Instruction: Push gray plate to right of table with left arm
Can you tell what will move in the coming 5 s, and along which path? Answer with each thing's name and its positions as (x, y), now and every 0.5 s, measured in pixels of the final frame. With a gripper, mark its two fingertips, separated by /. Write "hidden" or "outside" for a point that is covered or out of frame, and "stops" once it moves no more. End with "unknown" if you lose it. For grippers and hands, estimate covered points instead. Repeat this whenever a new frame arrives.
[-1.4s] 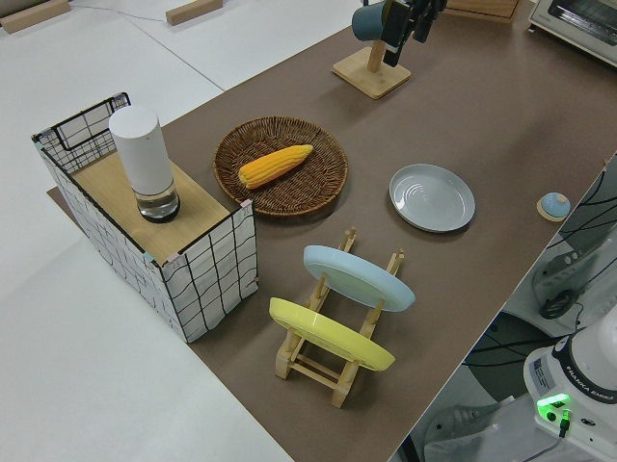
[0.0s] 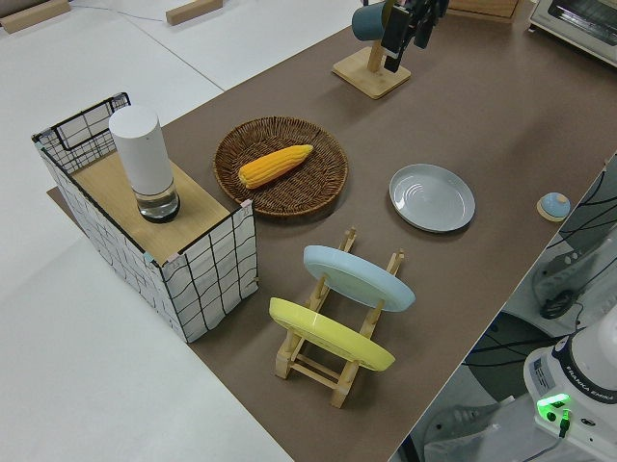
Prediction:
black robot gripper: (391, 69)/(421, 46) (391, 113)/(418, 88) (391, 157)/(416, 130) (396, 190)/(418, 162) (403, 217)/(423, 189) (409, 234)/(427, 207) (412, 243)/(428, 218) (413, 244)/(428, 221) (413, 237)/(424, 221) (413, 230)/(419, 221) (422, 219)/(426, 214)

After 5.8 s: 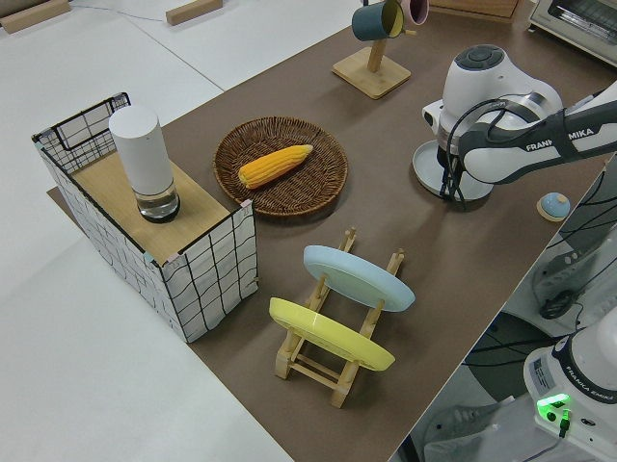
gray plate: (453, 170) (464, 157) (476, 144) (488, 132) (500, 122) (506, 114) (511, 108) stops
black robot gripper: (446, 198)/(450, 193) (460, 185)/(464, 180) (474, 172)/(478, 167) (488, 160)/(492, 155) (502, 148)/(506, 143) (510, 140)/(513, 136) (516, 134)/(520, 128) (517, 134)/(526, 121) (518, 134)/(531, 114) (485, 136)/(501, 114) (452, 117)/(471, 93)

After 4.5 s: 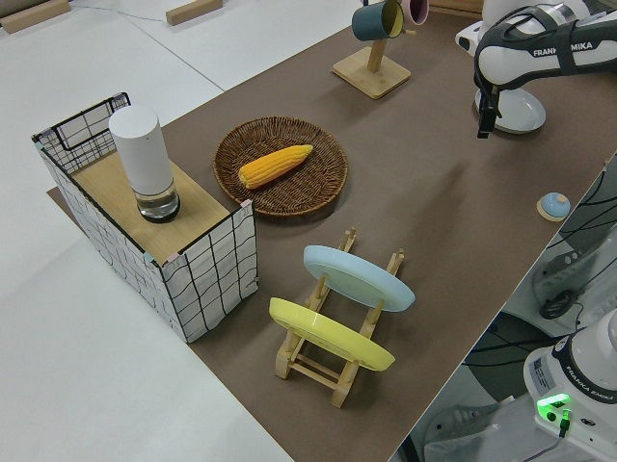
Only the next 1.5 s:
black robot gripper: (483, 137)/(499, 115) (450, 115)/(469, 91) (417, 94)/(439, 68) (394, 80)/(418, 53)

